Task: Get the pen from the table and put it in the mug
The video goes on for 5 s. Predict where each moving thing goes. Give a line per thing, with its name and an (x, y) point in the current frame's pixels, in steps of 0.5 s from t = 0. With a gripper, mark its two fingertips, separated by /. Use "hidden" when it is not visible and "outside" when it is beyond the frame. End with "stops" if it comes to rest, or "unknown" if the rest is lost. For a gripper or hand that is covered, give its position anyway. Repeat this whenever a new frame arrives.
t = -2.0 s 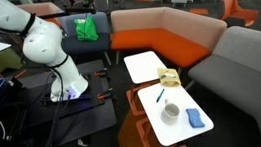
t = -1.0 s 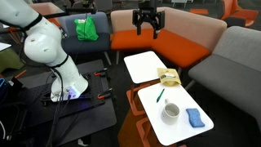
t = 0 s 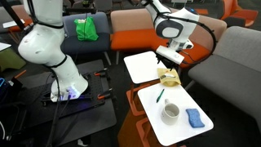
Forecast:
green pen: (160, 96) (160, 96) (160, 96) (160, 96) (160, 96) (160, 96) (160, 95) (162, 95) (163, 89) (164, 87) (164, 84)
gripper: (171, 70)/(159, 64) (171, 70)/(159, 64) (170, 78)/(158, 71) (173, 86)/(161, 82) (171, 90)/(160, 84) (169, 94)/(159, 88) (168, 97)/(162, 92) (165, 93)/(164, 92) (167, 86)/(166, 86) (168, 82)/(167, 81) (169, 81)/(168, 80)

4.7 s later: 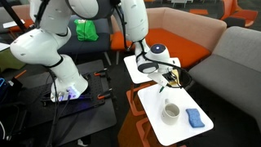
green pen: (164, 86) (163, 83) (166, 82) (167, 83) (168, 86) (172, 91) (177, 97) (182, 108) (184, 112) (182, 110) (177, 106)
white mug: (170, 113) (170, 113) (170, 113) (170, 113) (170, 113) (170, 113) (170, 113) (170, 113) (172, 113) (173, 111) (170, 107)
gripper: (170, 81)/(168, 81) (169, 80)/(168, 79) (174, 82)/(174, 81) (173, 83)/(173, 82) (173, 85)/(175, 85) (174, 90)/(175, 90) (180, 94)/(182, 94) (188, 109)/(190, 109) (192, 115)/(193, 115) (187, 113)/(188, 113) (182, 109)/(183, 109)

